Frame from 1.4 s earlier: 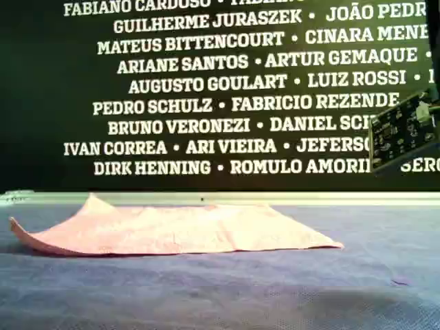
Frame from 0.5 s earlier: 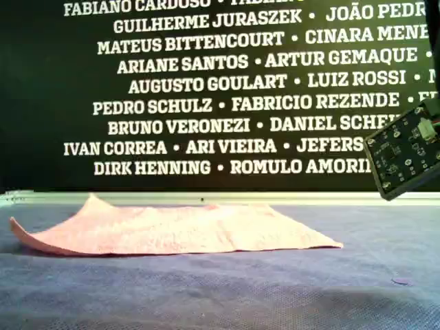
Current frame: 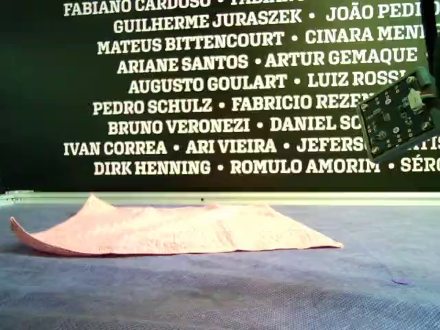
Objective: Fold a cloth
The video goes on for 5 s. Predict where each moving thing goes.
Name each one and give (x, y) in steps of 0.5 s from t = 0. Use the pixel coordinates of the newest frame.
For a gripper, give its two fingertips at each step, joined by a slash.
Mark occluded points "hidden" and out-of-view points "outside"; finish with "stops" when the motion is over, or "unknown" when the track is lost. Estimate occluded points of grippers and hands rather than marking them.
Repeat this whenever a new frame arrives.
left gripper: outside outside outside outside (10, 249)/(45, 222) (12, 252)/(47, 225) (16, 257)/(50, 230) (20, 259)/(53, 232) (23, 258)/(55, 231) (26, 258)/(54, 234) (30, 255)/(48, 240)
right gripper: outside outside (393, 193)/(372, 156) (383, 210)/(364, 176) (368, 239)/(352, 209) (353, 249)/(338, 222) (337, 248)/(323, 221) (325, 248)/(313, 221) (320, 247)/(308, 219) (316, 245)/(305, 221) (313, 245)/(305, 230)

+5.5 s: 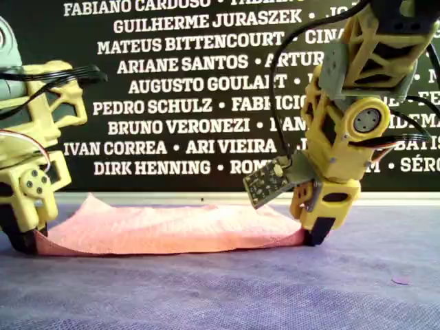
pink cloth: (176, 230) (202, 232) (206, 234) (209, 212) (209, 204) (207, 206) (204, 208) (200, 212) (188, 208) (185, 207) (195, 218)
left gripper: (33, 253)/(43, 246) (38, 236)/(51, 227) (21, 250)/(31, 242) (72, 204)/(79, 196) (99, 186)/(104, 179) (109, 187)/(114, 181) (113, 189)/(118, 183) (112, 193)/(119, 185) (108, 174)/(115, 165) (107, 160)/(114, 151) (98, 195)/(104, 187)
right gripper: (311, 245)/(305, 239) (330, 263)/(324, 254) (342, 242)/(335, 234) (320, 180)/(314, 175) (306, 162)/(300, 158) (297, 174)/(292, 171) (298, 179)/(291, 176) (306, 180)/(293, 175) (309, 181)/(294, 175) (308, 164)/(295, 157) (310, 128)/(300, 120)

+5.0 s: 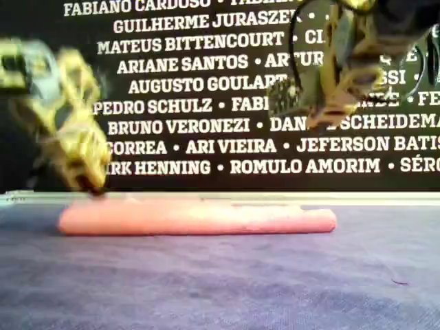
left gripper: (98, 195)/(104, 187) (94, 168)/(102, 158) outside outside outside outside outside (0, 200)/(20, 166) (45, 231)/(65, 199) (68, 232)/(84, 200) (86, 237)/(104, 205)
right gripper: (310, 128)/(300, 120) (318, 146)/(307, 133) (346, 67)/(335, 54) outside (385, 110)/(370, 93) (381, 105)/(367, 88) (379, 102)/(365, 85) (372, 119)/(360, 93) (339, 208)/(323, 181) (327, 227)/(316, 204) (321, 232)/(311, 211)

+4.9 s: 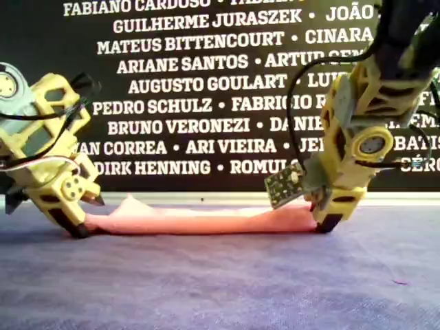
pink cloth: (201, 219) (201, 219) (202, 217) (204, 209) (203, 210) (194, 221) (190, 232) (186, 237) (179, 239) (178, 244) (179, 245)
left gripper: (85, 237)/(103, 205) (95, 235)/(110, 204) (103, 227)/(113, 201) (102, 203)/(109, 189) (86, 208)/(92, 197) (57, 222)/(64, 209) (45, 229)/(54, 213) (27, 230)/(48, 208) (6, 214)/(26, 189) outside outside
right gripper: (322, 232)/(311, 210) (319, 231)/(309, 212) (318, 228)/(310, 213) (324, 220)/(318, 211) (332, 217)/(327, 210) (339, 221)/(334, 213) (347, 238)/(341, 228) (352, 244)/(340, 225) (353, 202)/(338, 176) (372, 207)/(356, 174) (383, 186)/(368, 150)

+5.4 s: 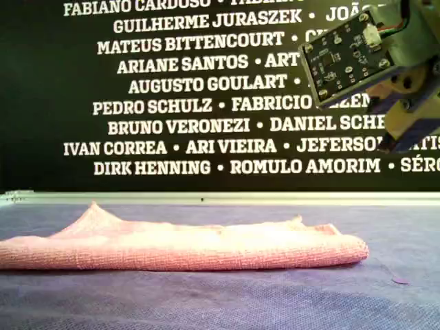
pink cloth: (179, 245) (179, 245) (179, 245) (178, 244) (177, 243) (177, 243) (177, 244) (174, 241) (147, 234) (119, 232) (100, 234)
right gripper: (385, 150)/(371, 111) (390, 183)/(367, 146) (352, 236)/(331, 201) (335, 257)/(316, 223) (331, 264)/(314, 230) (336, 263)/(319, 230) (338, 262)/(327, 242) (319, 228)/(314, 221) (209, 194)/(204, 188) (108, 198)/(104, 191) (49, 216)/(46, 209)

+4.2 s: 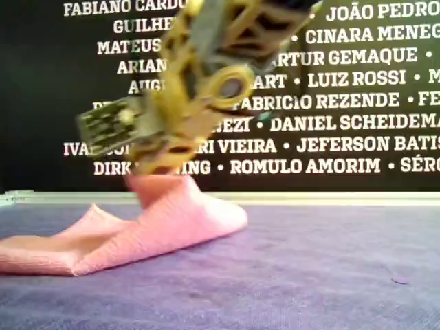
pink cloth: (131, 231) (112, 233) (93, 235) (85, 236) stops
right gripper: (143, 187)/(138, 181) (84, 205)/(81, 199) (25, 223)/(23, 216) (9, 204)/(3, 193) (81, 143)/(71, 129) (195, 80)/(184, 64) outside (397, 19)/(385, 11) outside outside outside

